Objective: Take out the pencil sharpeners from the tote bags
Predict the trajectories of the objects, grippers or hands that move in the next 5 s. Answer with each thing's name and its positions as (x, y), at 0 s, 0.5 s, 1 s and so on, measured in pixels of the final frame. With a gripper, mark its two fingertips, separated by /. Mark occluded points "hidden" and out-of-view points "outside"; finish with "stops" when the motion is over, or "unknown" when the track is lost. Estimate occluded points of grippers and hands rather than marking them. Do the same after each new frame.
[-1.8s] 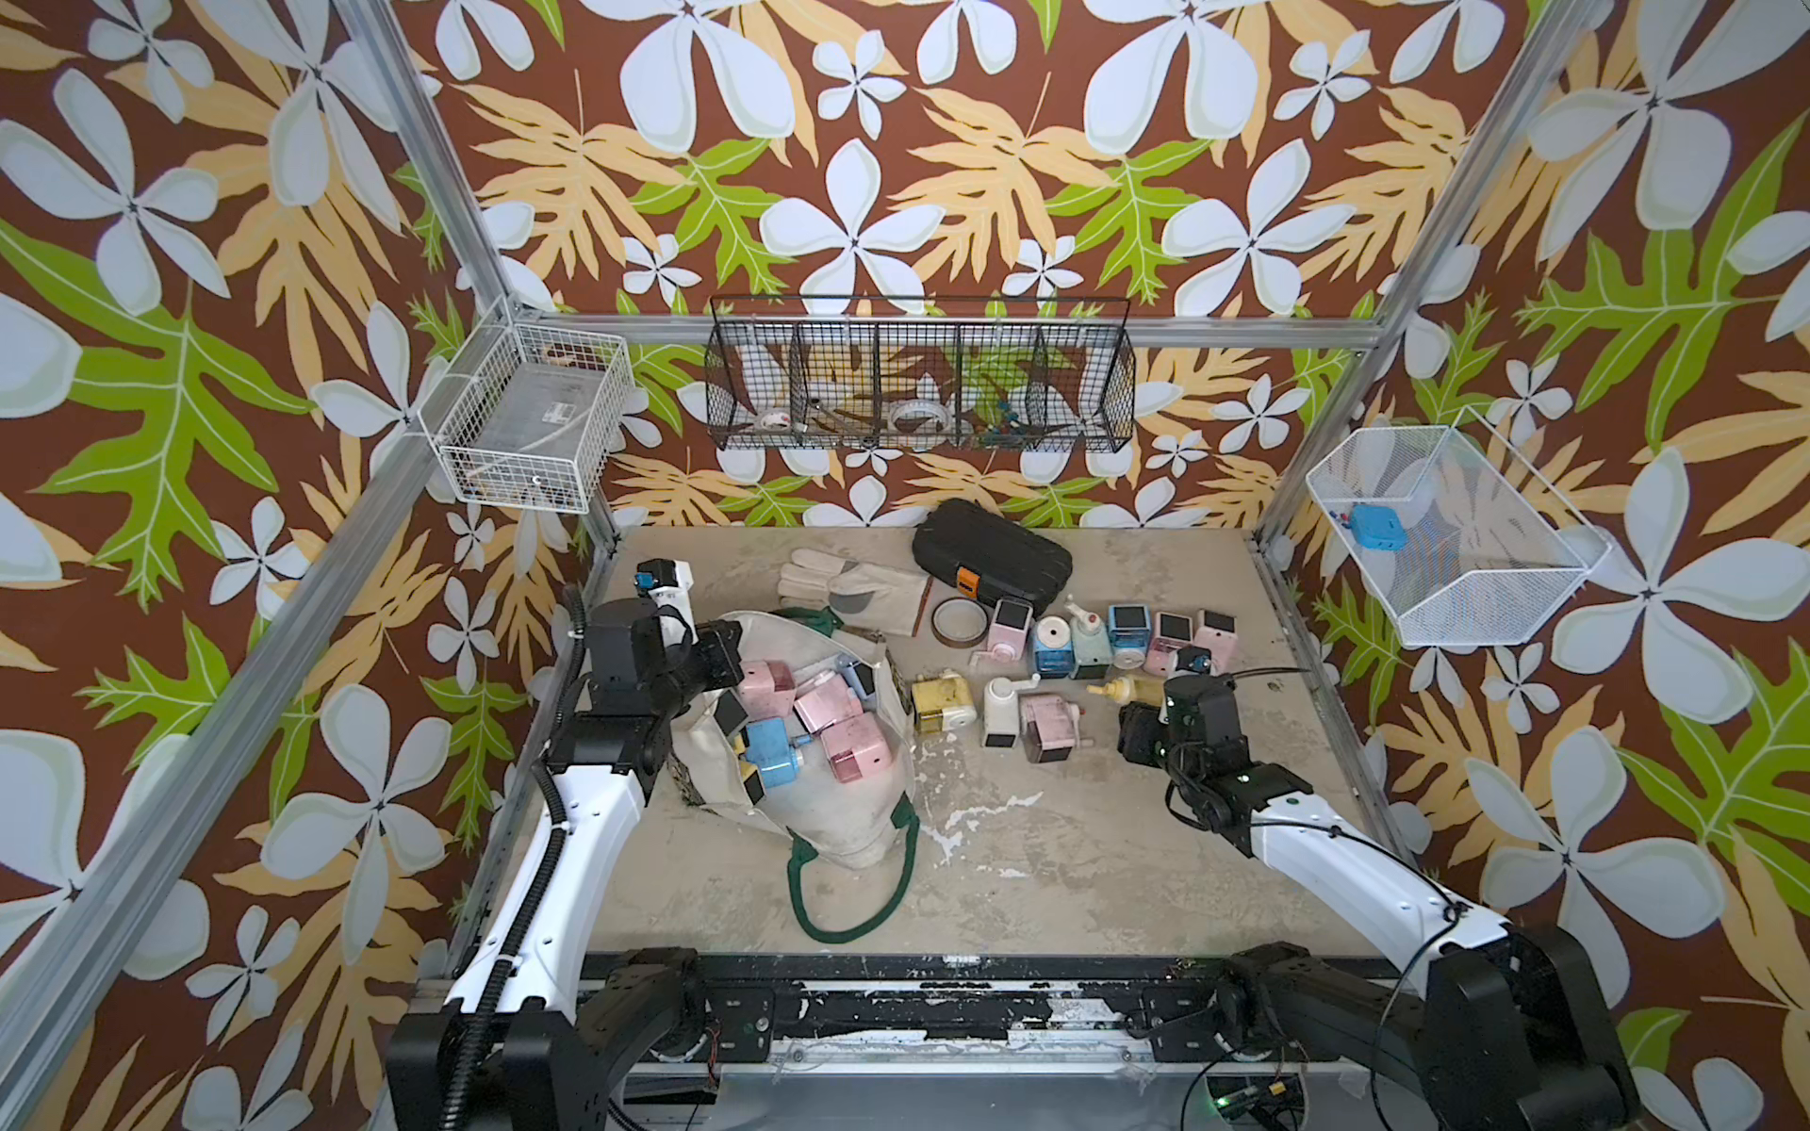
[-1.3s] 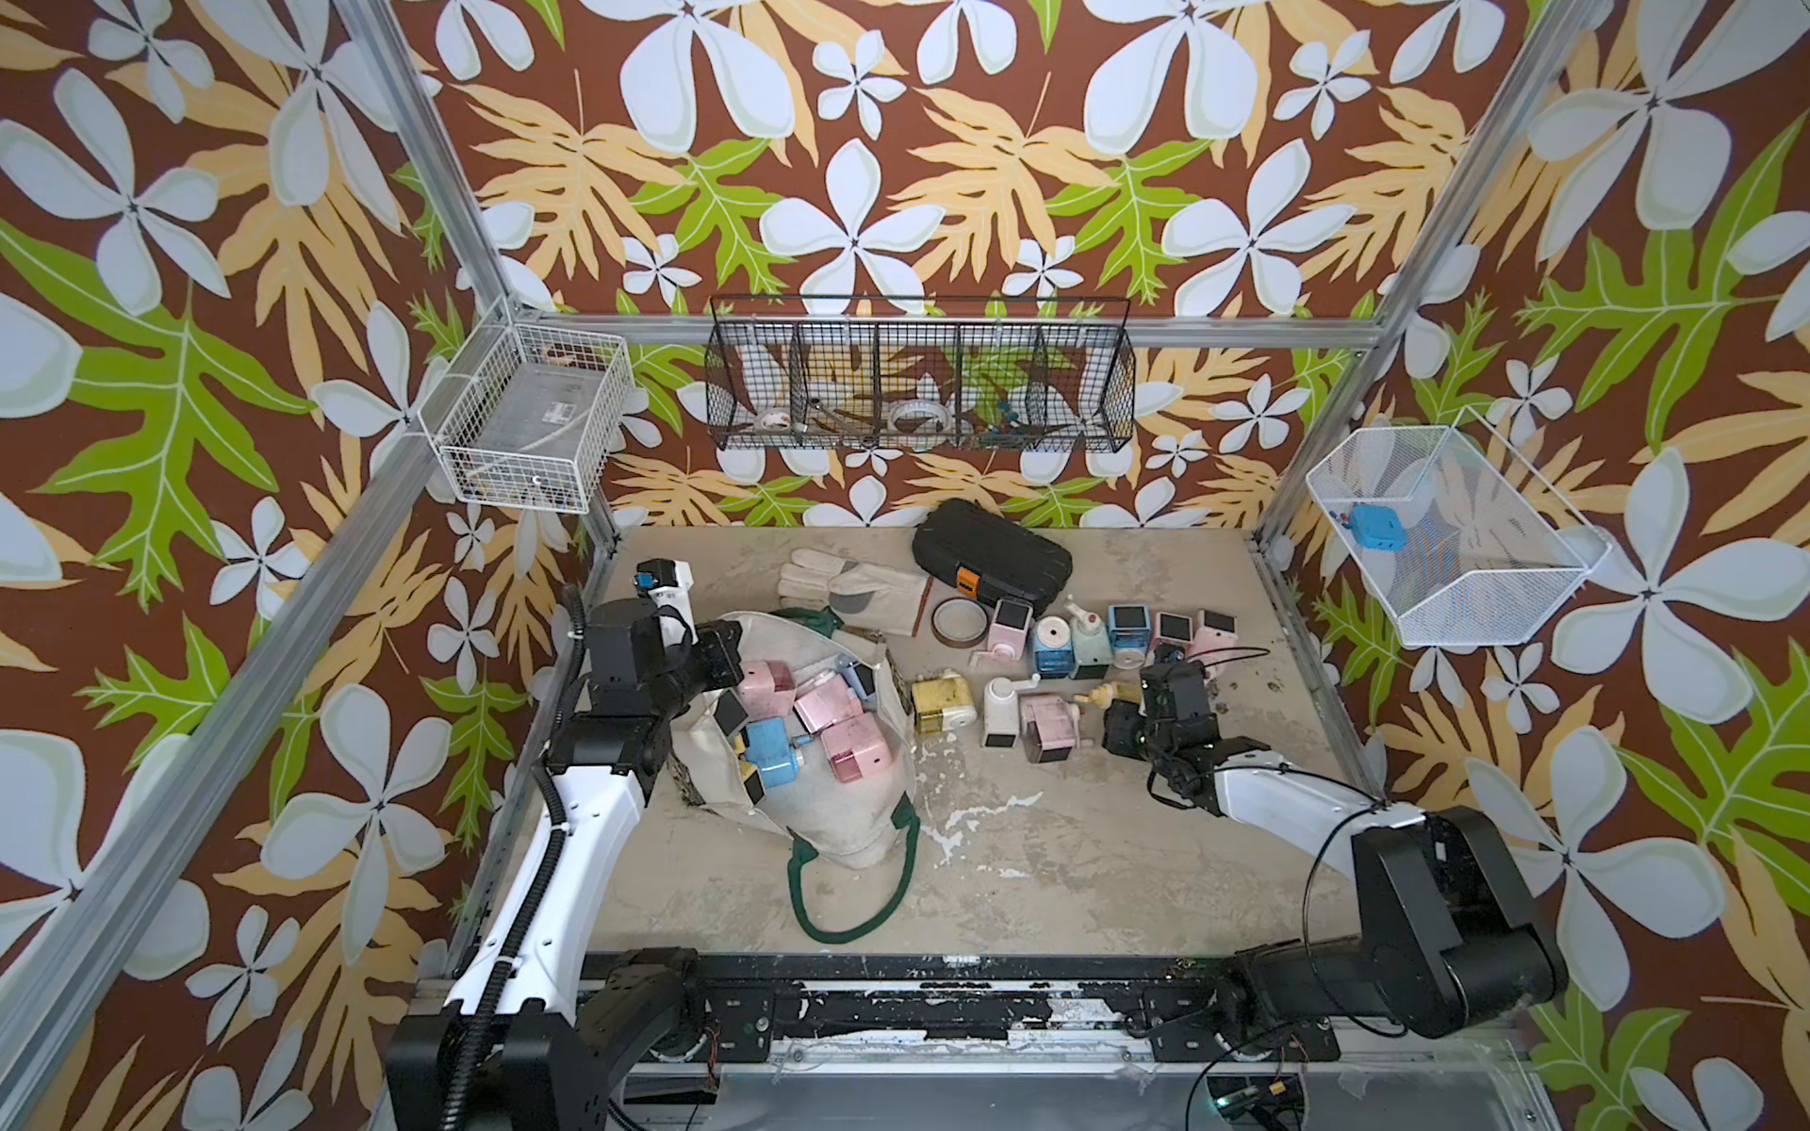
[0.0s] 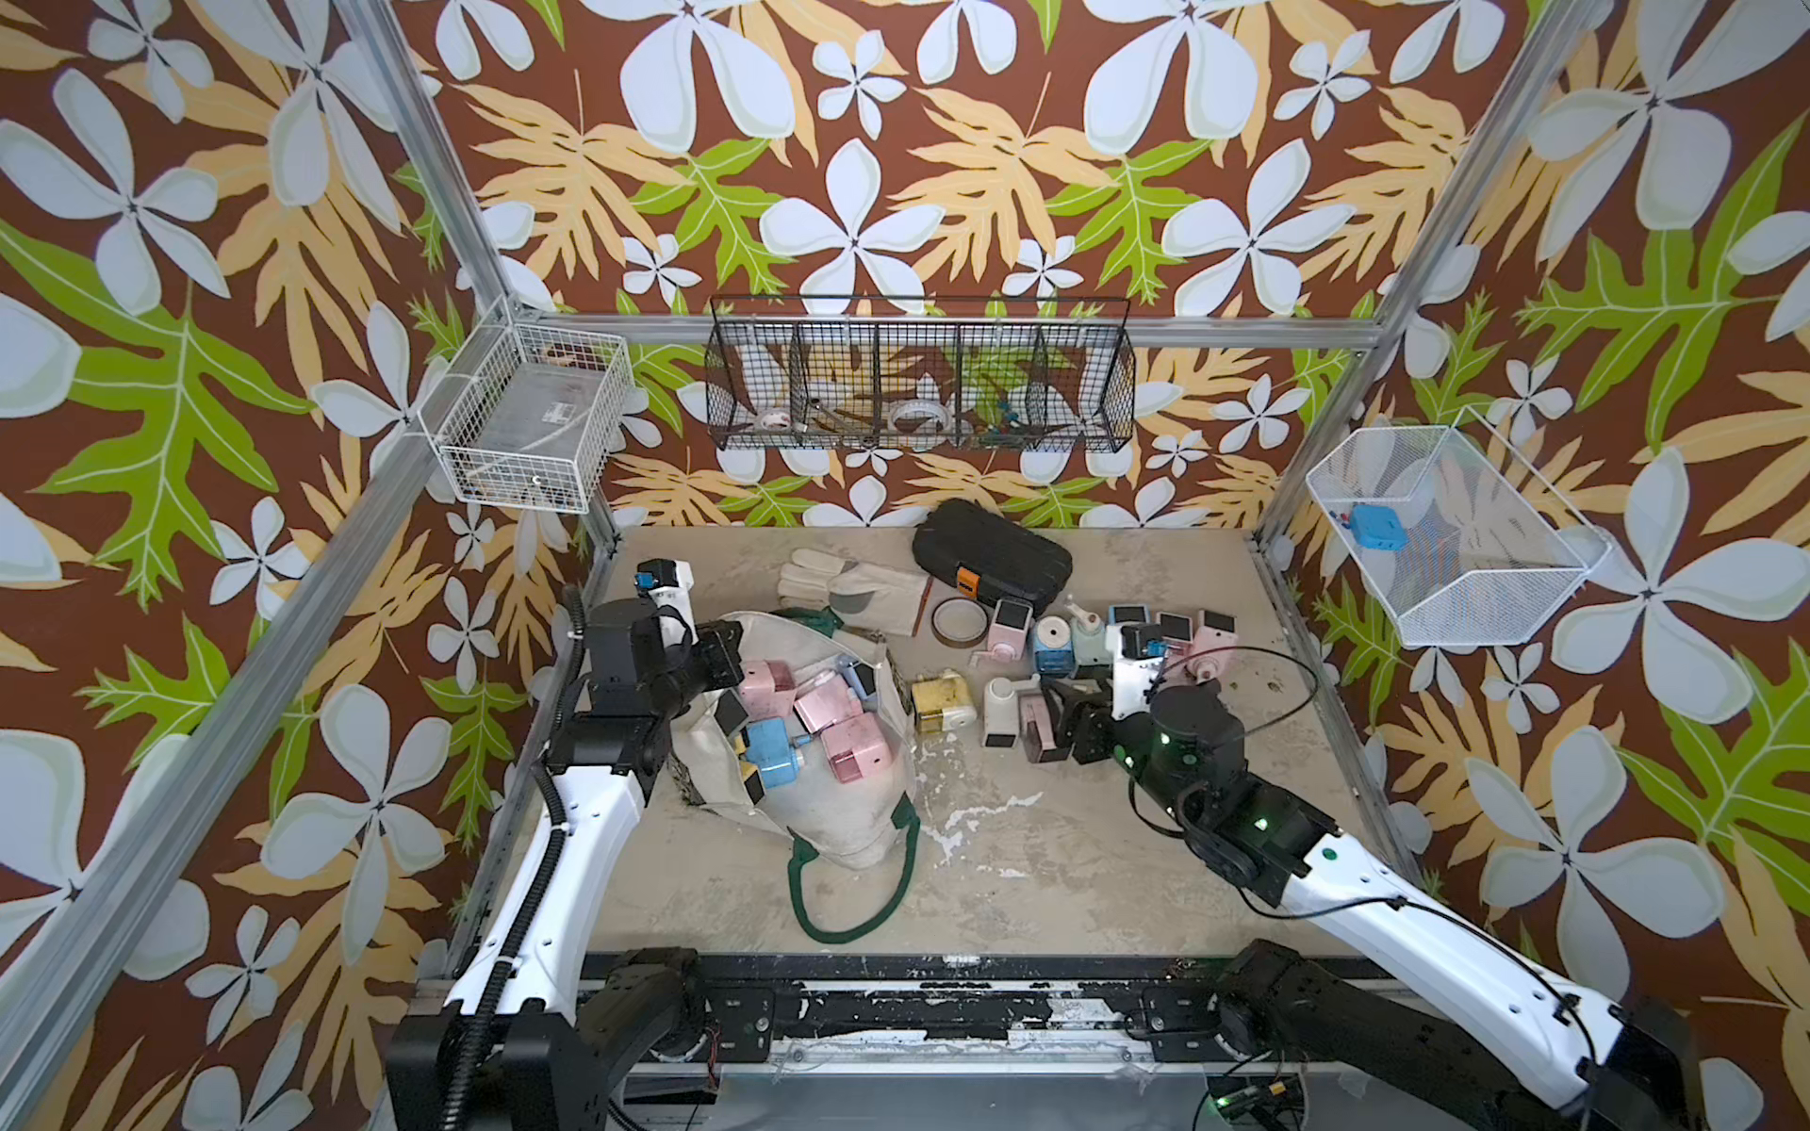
pink pencil sharpener: (854, 746) (854, 746) (854, 746) hidden hidden hidden (832, 715) (906, 693) (1063, 660) (1156, 666) (1178, 694)
right gripper: (1041, 713)/(1080, 679) (887, 795)/(933, 761) (801, 787)/(852, 753) (787, 757)/(836, 723) (802, 754)/(843, 720) (814, 752)/(849, 718) (816, 745)/(853, 710) (884, 719)/(927, 684) (1036, 682)/(1084, 658) (1130, 681)/(1177, 664) (1150, 700)/(1196, 685)

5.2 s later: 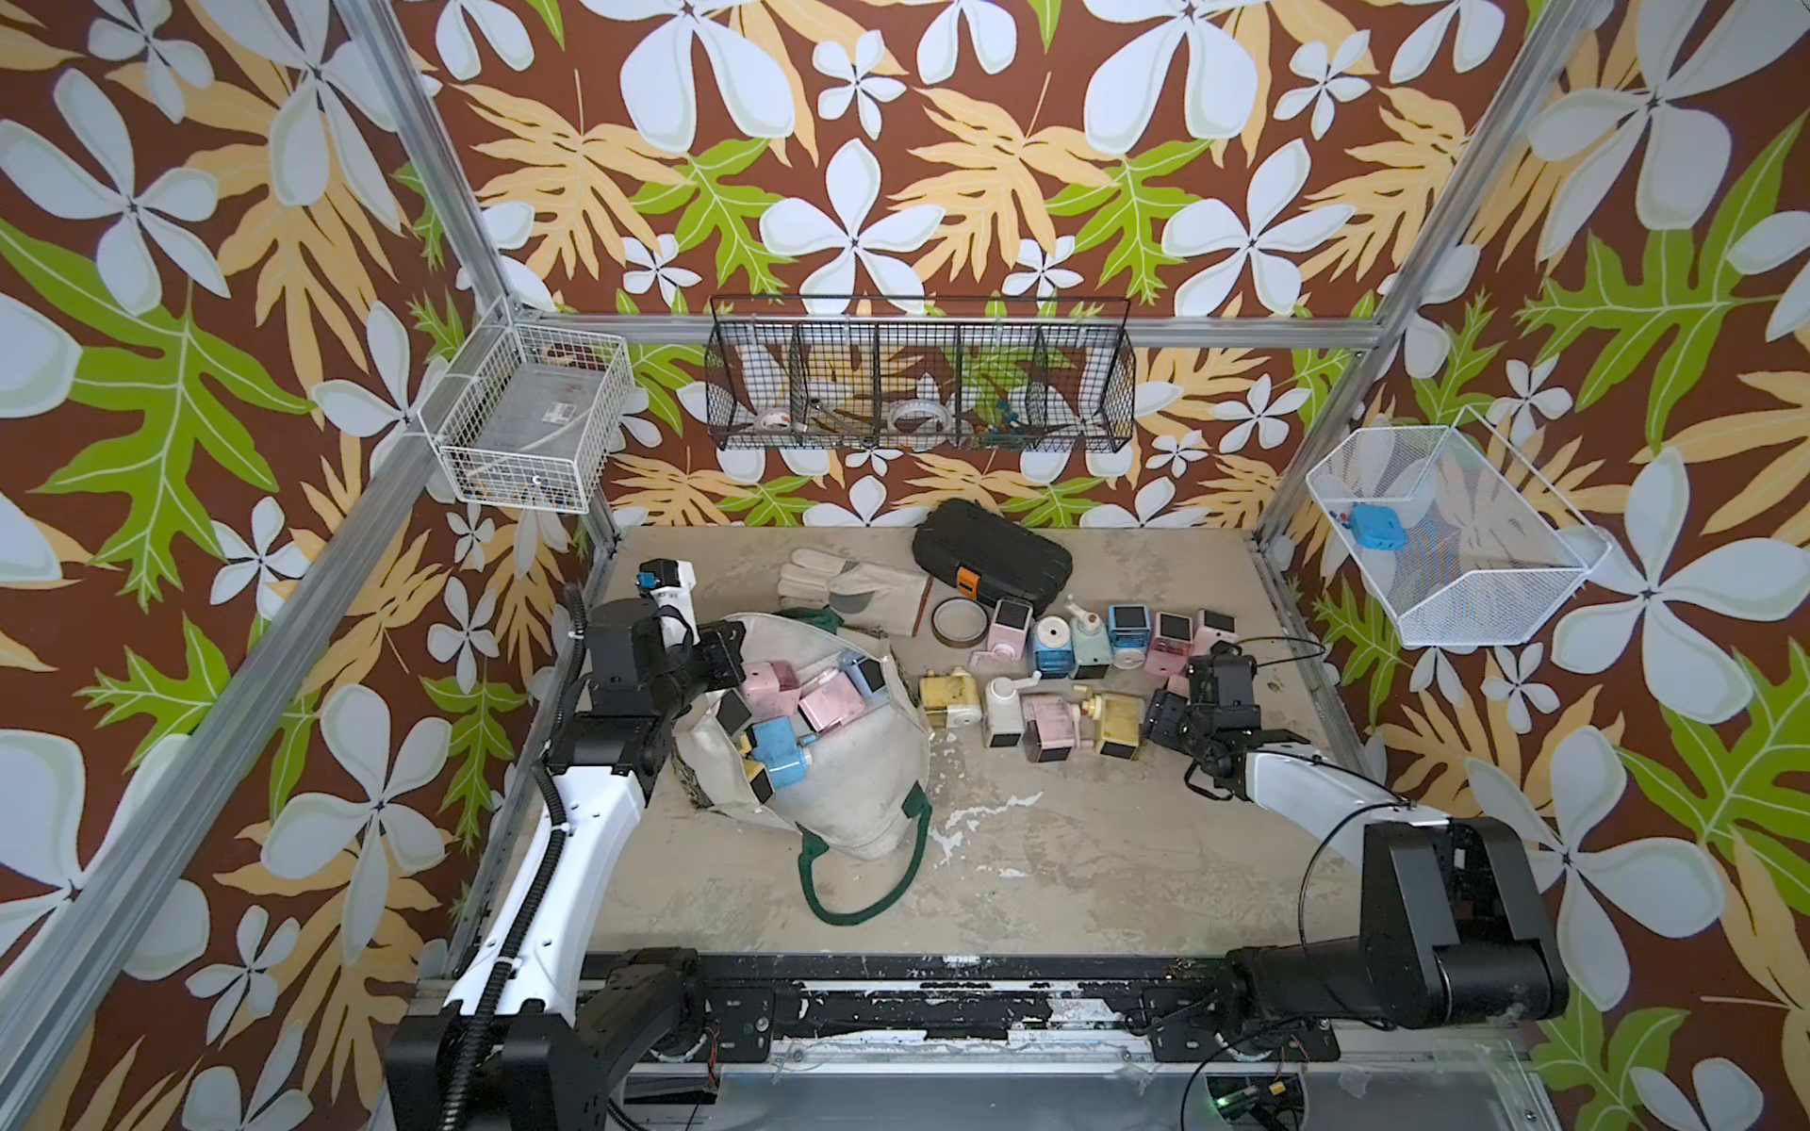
green pencil sharpener: (730, 715) (730, 715) (730, 715) (730, 715) (730, 715) (730, 715) (730, 737) (729, 750) (726, 751) (726, 750) (742, 753)
pink pencil sharpener: (829, 698) (829, 698) (829, 698) (829, 698) (829, 698) (829, 698) (832, 731) stops
yellow pencil sharpener: (755, 775) (755, 775) (755, 775) (755, 775) (755, 775) (755, 775) (734, 802) stops
right gripper: (1154, 707)/(1199, 693) (1151, 710)/(1202, 696) (1154, 690)/(1205, 676) (1092, 684)/(1140, 662) (860, 803)/(908, 766) (792, 831)/(829, 795) (740, 853)/(772, 815) (740, 811)/(775, 774) (717, 783)/(751, 747) (712, 767)/(746, 736) (727, 771)/(762, 739)

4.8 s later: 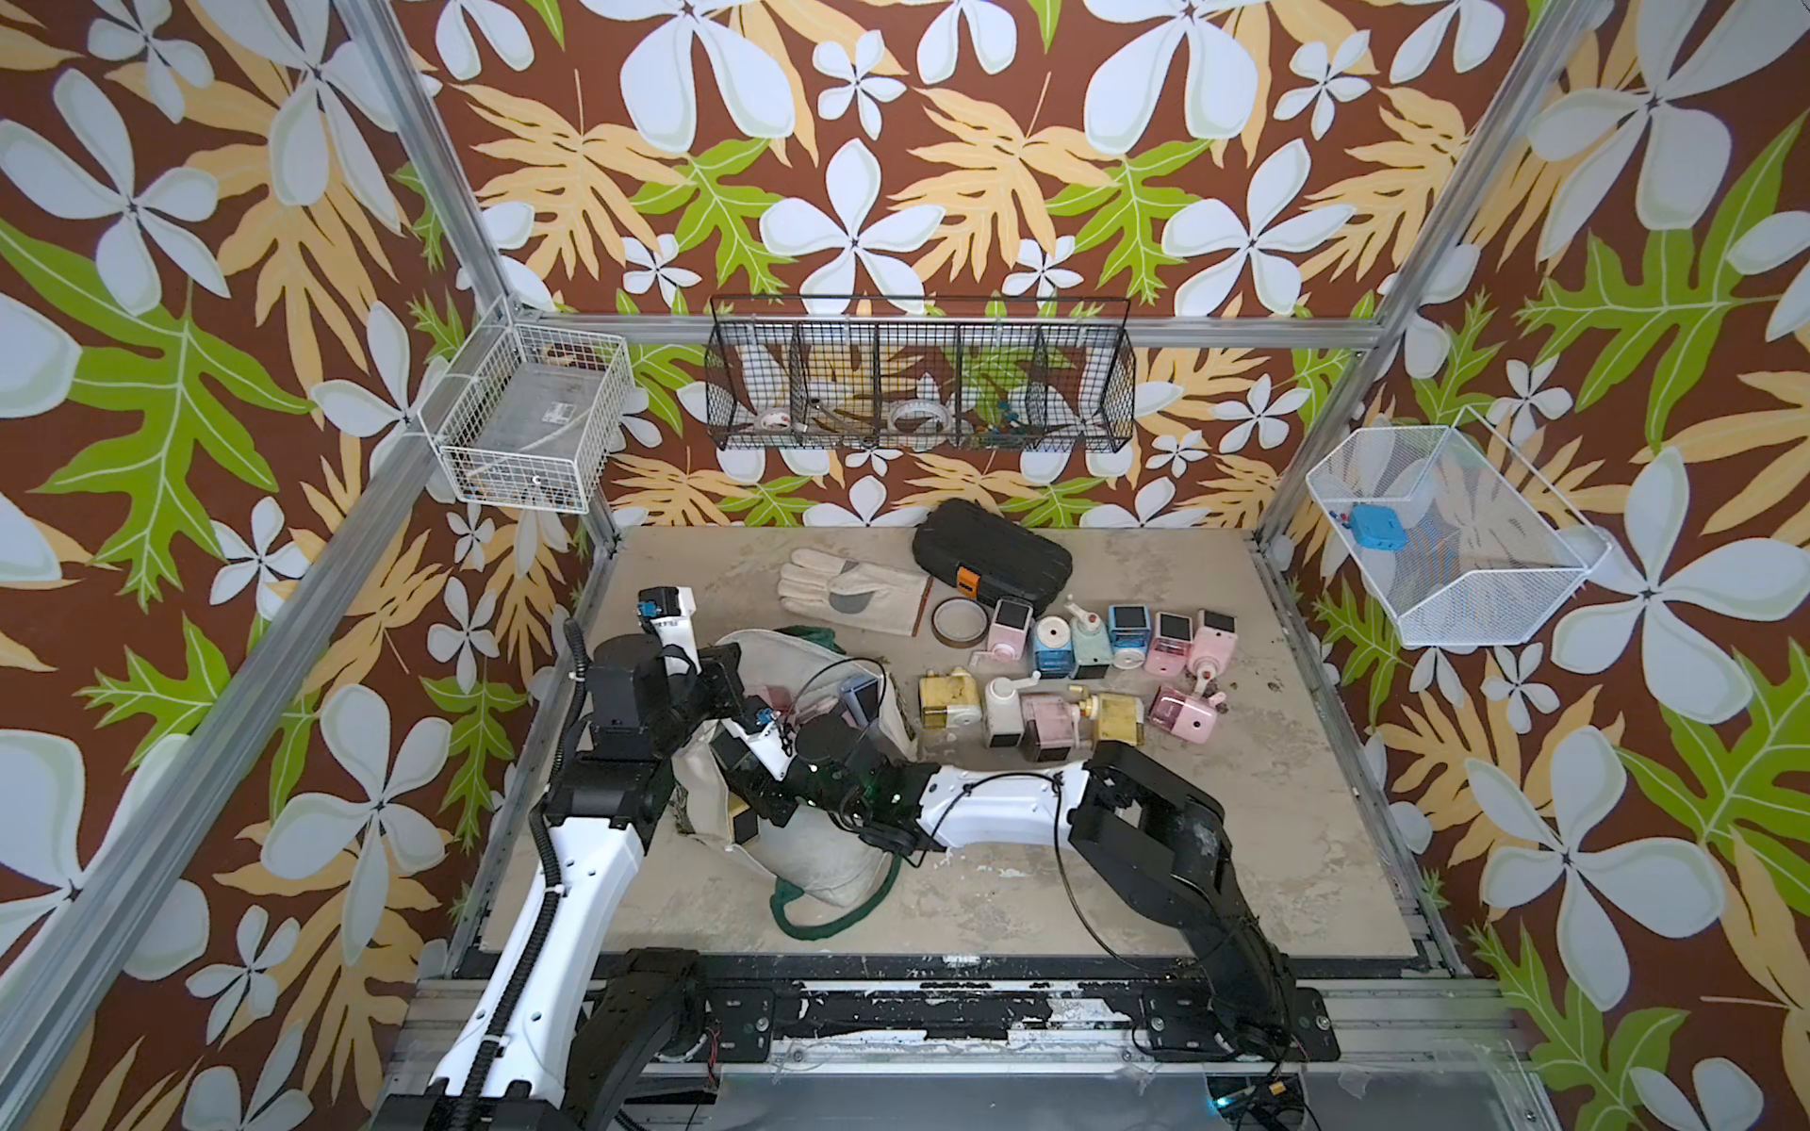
green pencil sharpener: (730, 752) (761, 755) (803, 751) (846, 746) (940, 730) (1111, 696) (1245, 685) (1245, 708) (1264, 703) stops
right gripper: (715, 769)/(750, 738) (744, 775)/(781, 741) (792, 775)/(827, 738) (840, 775)/(874, 734) (934, 759)/(969, 722) (1098, 721)/(1136, 695) (1225, 702)/(1264, 684) (1223, 729)/(1262, 701) (1205, 742)/(1256, 718) (1126, 747)/(1177, 722) (1031, 750)/(1079, 723)

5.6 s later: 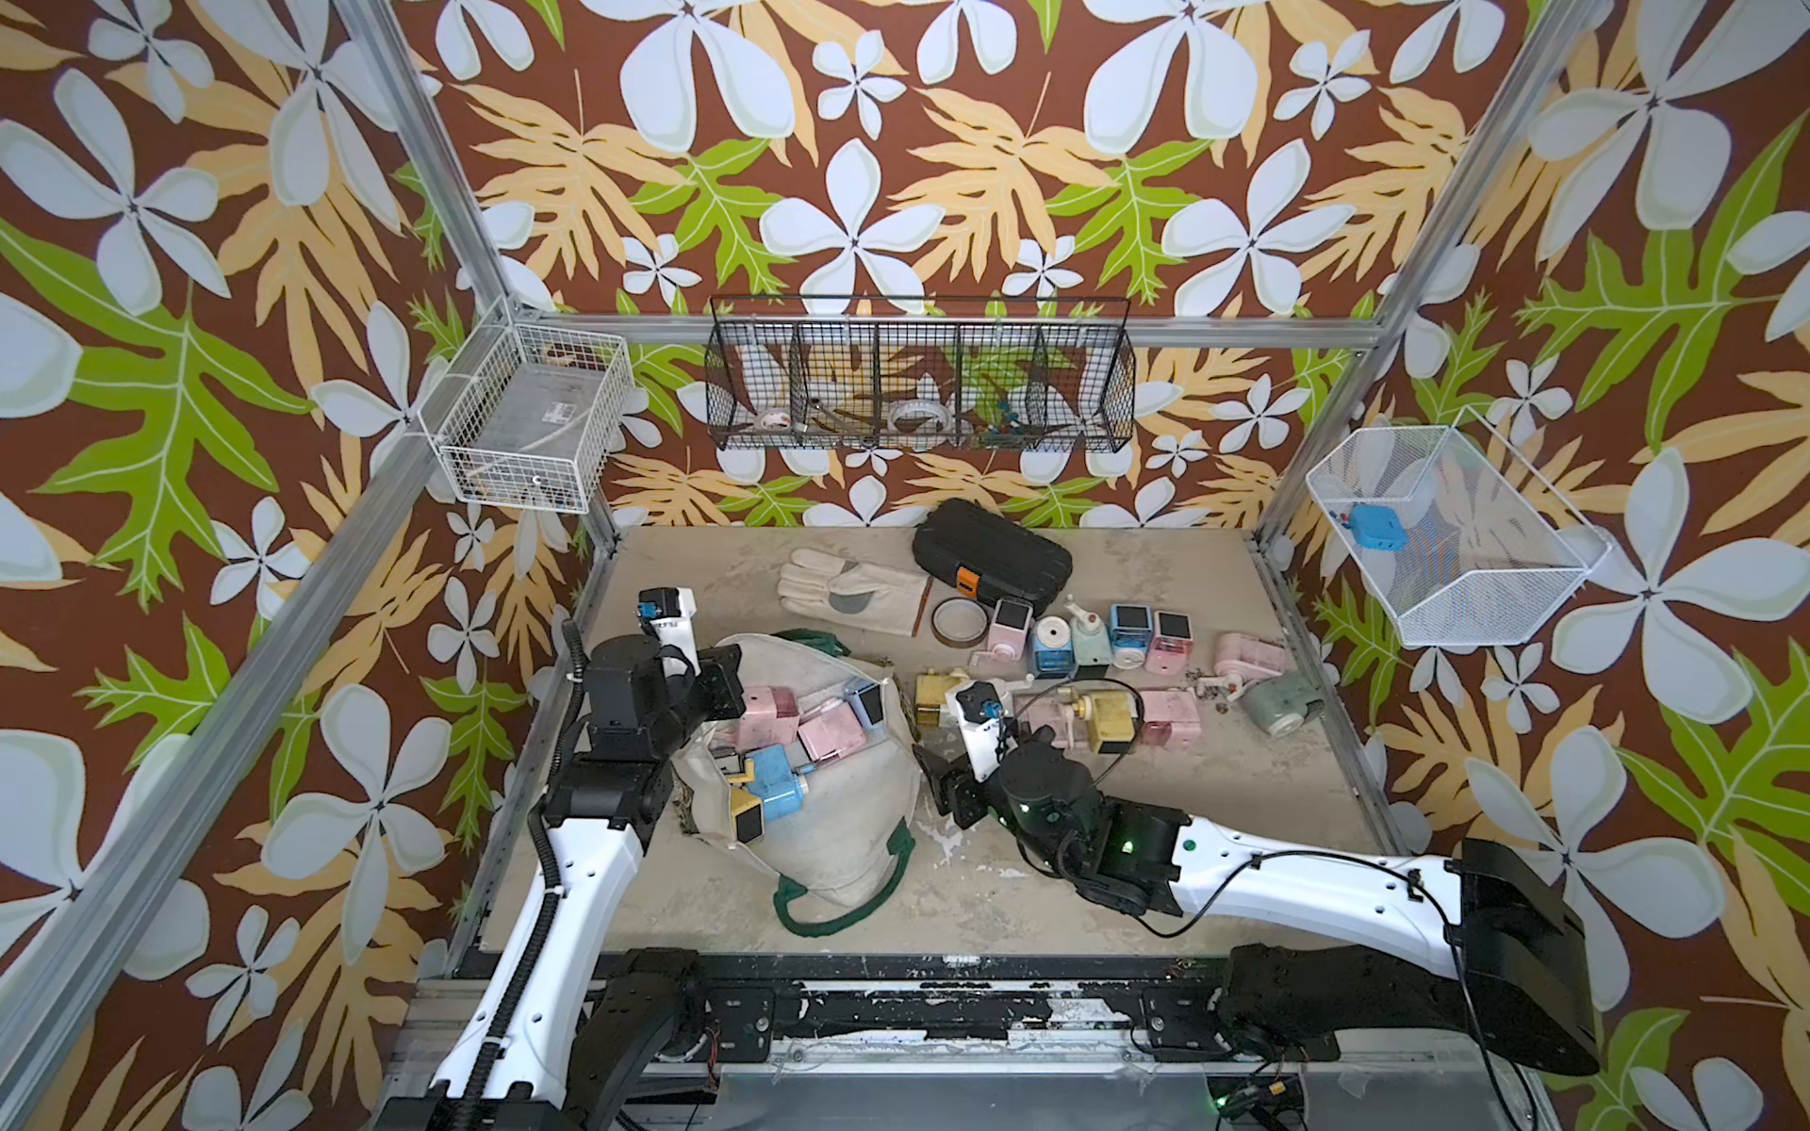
pink pencil sharpener: (766, 715) (766, 715) (766, 715) (765, 716) (758, 721) hidden (764, 724) (854, 736) (945, 747) (971, 754) (954, 757)
right gripper: (916, 755)/(961, 724) (839, 795)/(881, 759) (775, 805)/(812, 766) (749, 763)/(789, 726) (732, 735)/(772, 700) (724, 726)/(762, 698) (738, 738)/(781, 710) (828, 751)/(872, 723) (917, 764)/(964, 736) (945, 771)/(991, 743) (932, 774)/(974, 745)

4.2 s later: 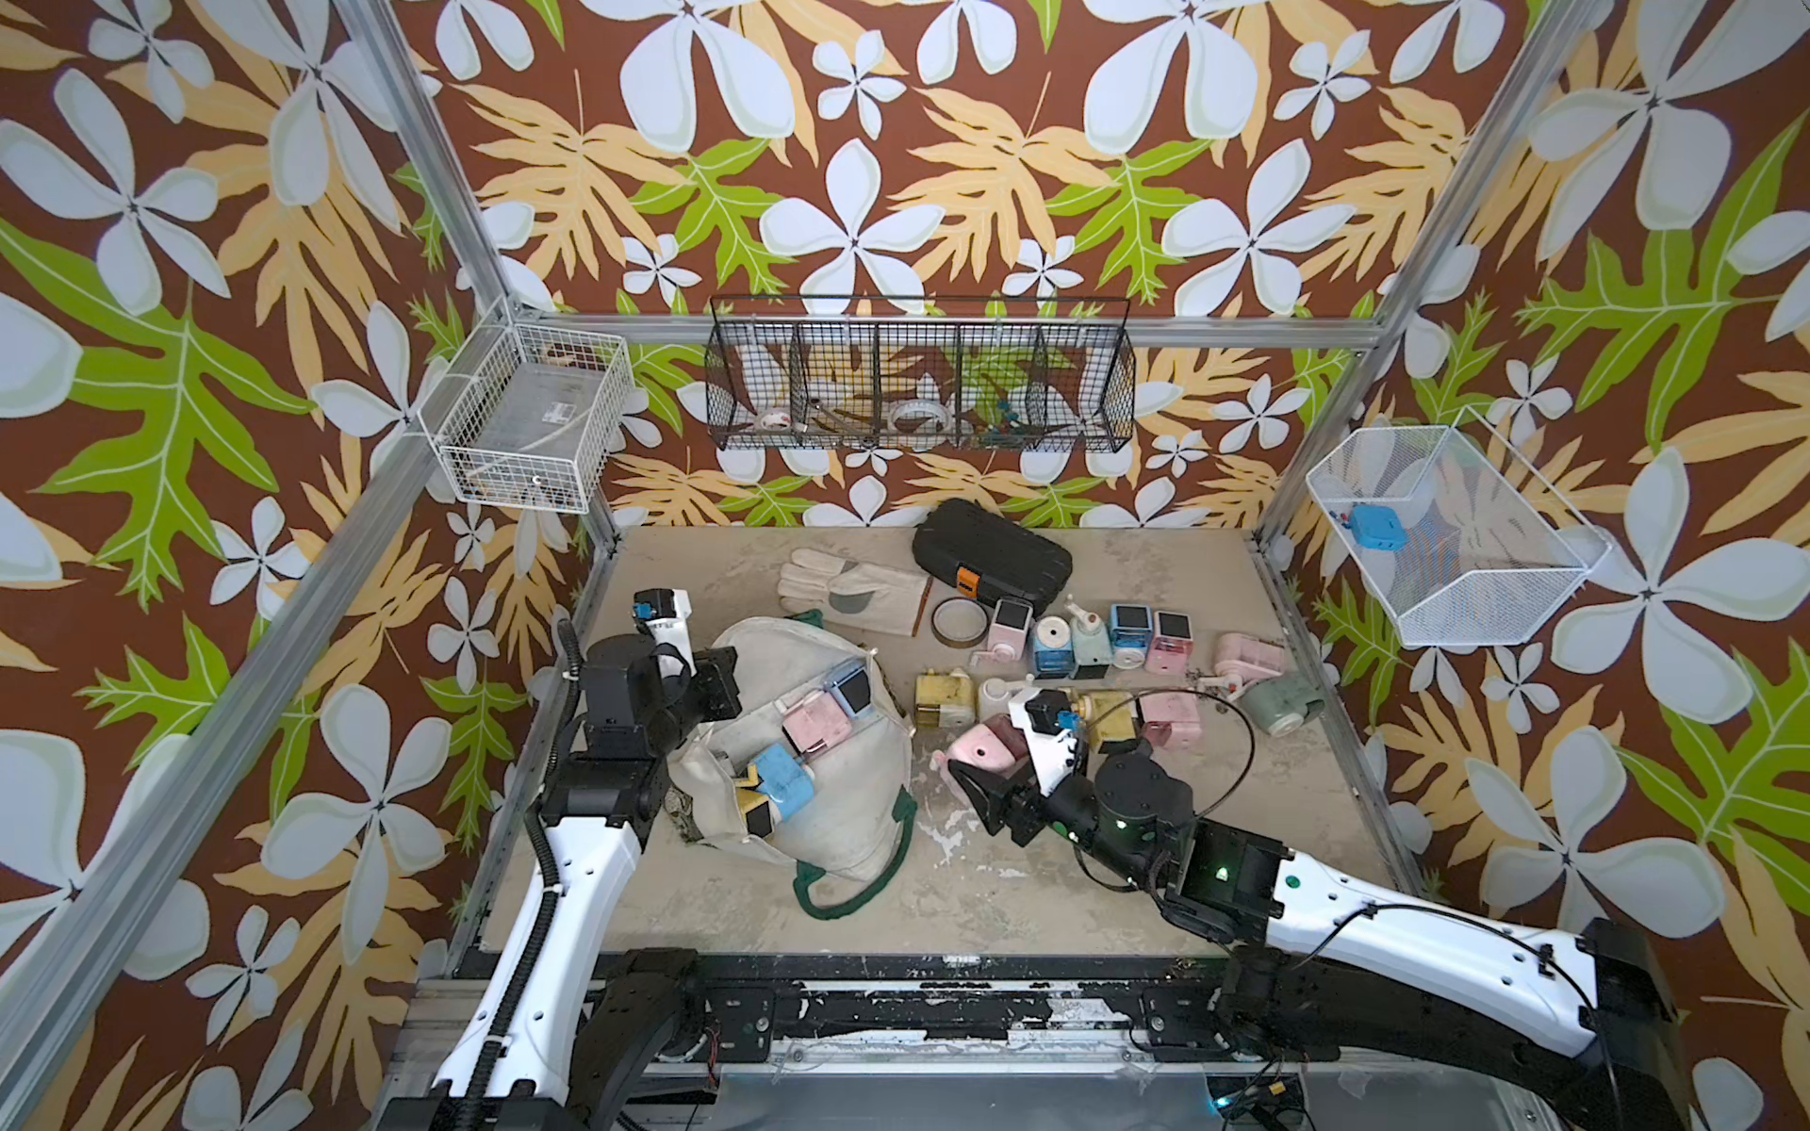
pink pencil sharpener: (981, 752) (964, 755) (947, 758) (931, 761) (931, 763) (933, 762) (936, 761) hidden hidden (933, 758) (933, 758)
light blue pencil sharpener: (849, 687) (849, 687) (849, 687) (849, 687) (849, 687) (849, 687) (849, 687) (849, 687) hidden (817, 659) (820, 658)
pink pencil sharpener: (814, 724) (814, 724) (814, 724) (814, 724) (814, 724) (814, 724) (814, 724) hidden (805, 719) (785, 711) (781, 709)
right gripper: (953, 769)/(1001, 741) (940, 772)/(984, 744) (927, 775)/(967, 746) (914, 778)/(950, 749) (934, 756)/(978, 729) (849, 772)/(894, 739) (759, 781)/(804, 743) (768, 723)/(812, 689) (796, 706)/(838, 675) stops

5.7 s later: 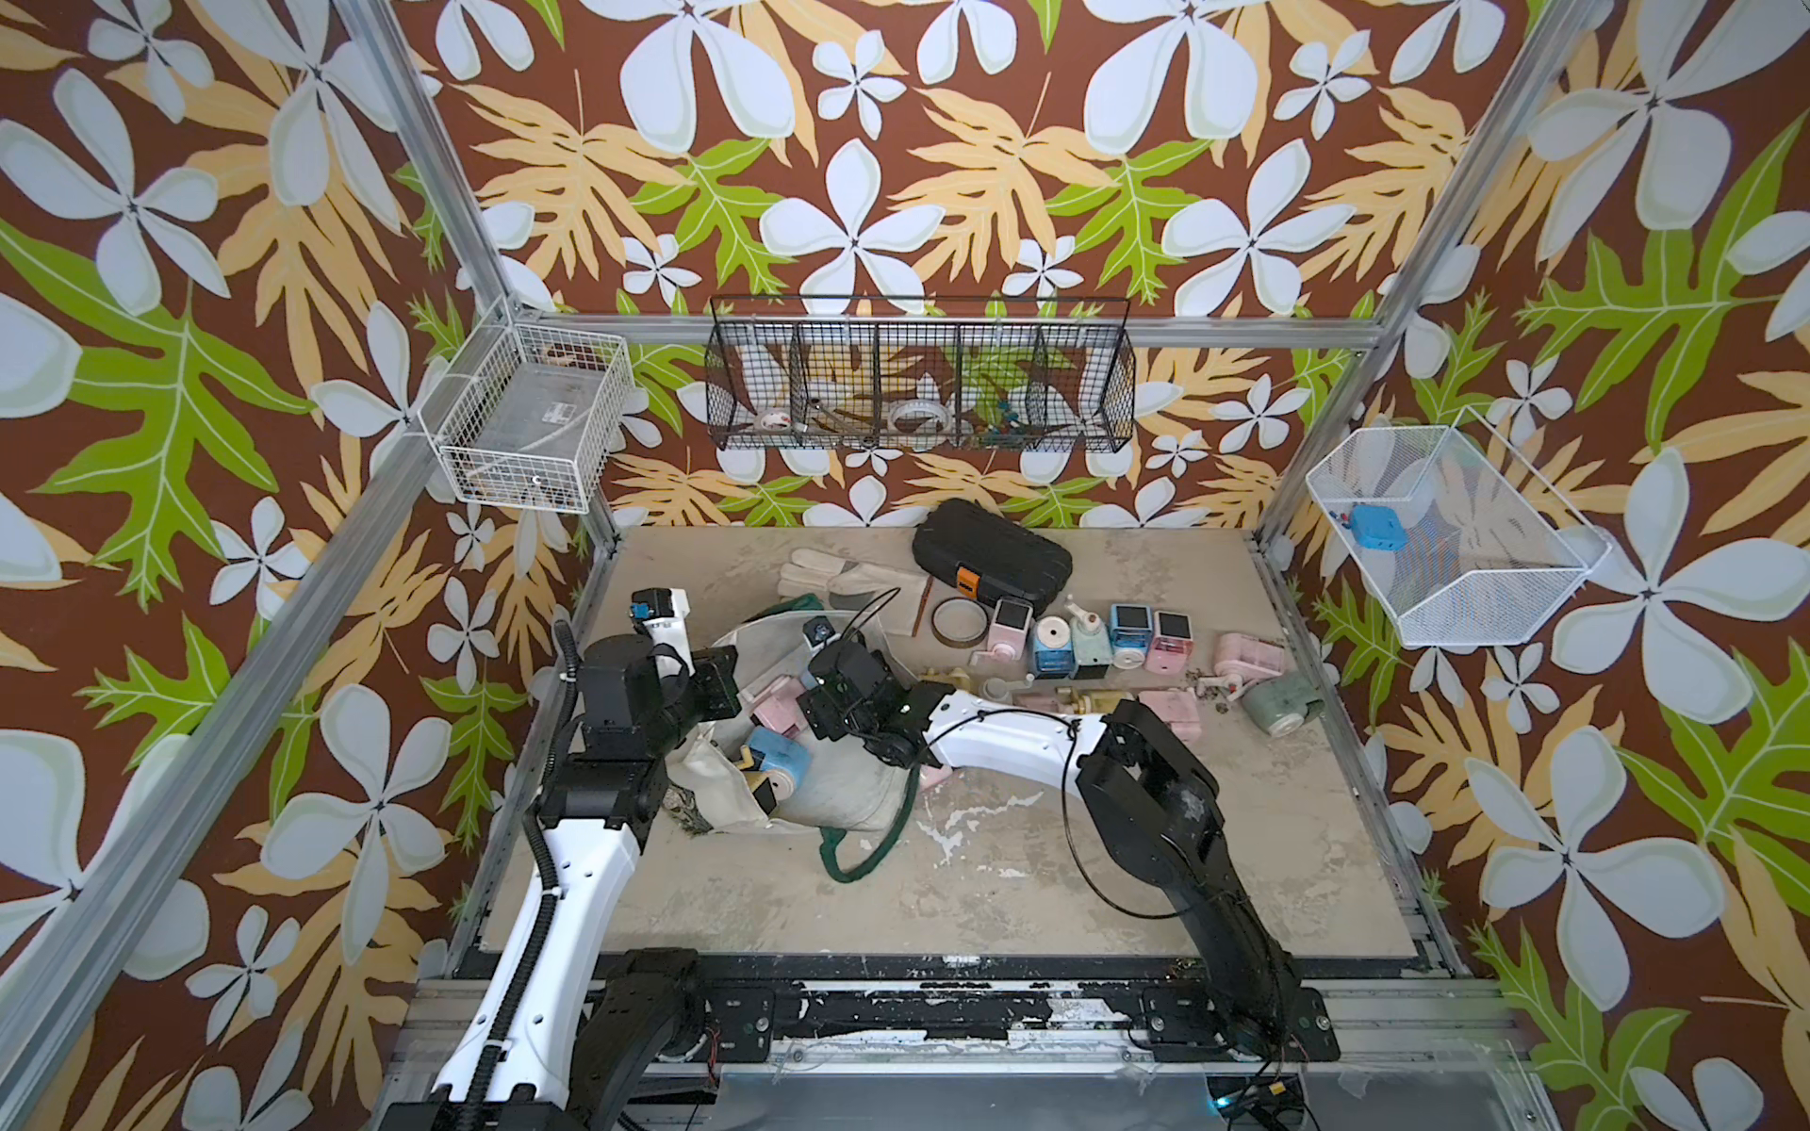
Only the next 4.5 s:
light blue pencil sharpener: (826, 656) hidden hidden (843, 683) (902, 720) (993, 746) (1005, 753) (978, 744) stops
right gripper: (800, 687)/(843, 653) (799, 678)/(836, 646) (804, 679)/(839, 646) (827, 706)/(866, 671) (882, 744)/(925, 710) (971, 765)/(1016, 740) (986, 770)/(1028, 747) (959, 763)/(1001, 738) (953, 761)/(1001, 735) (939, 766)/(987, 738)

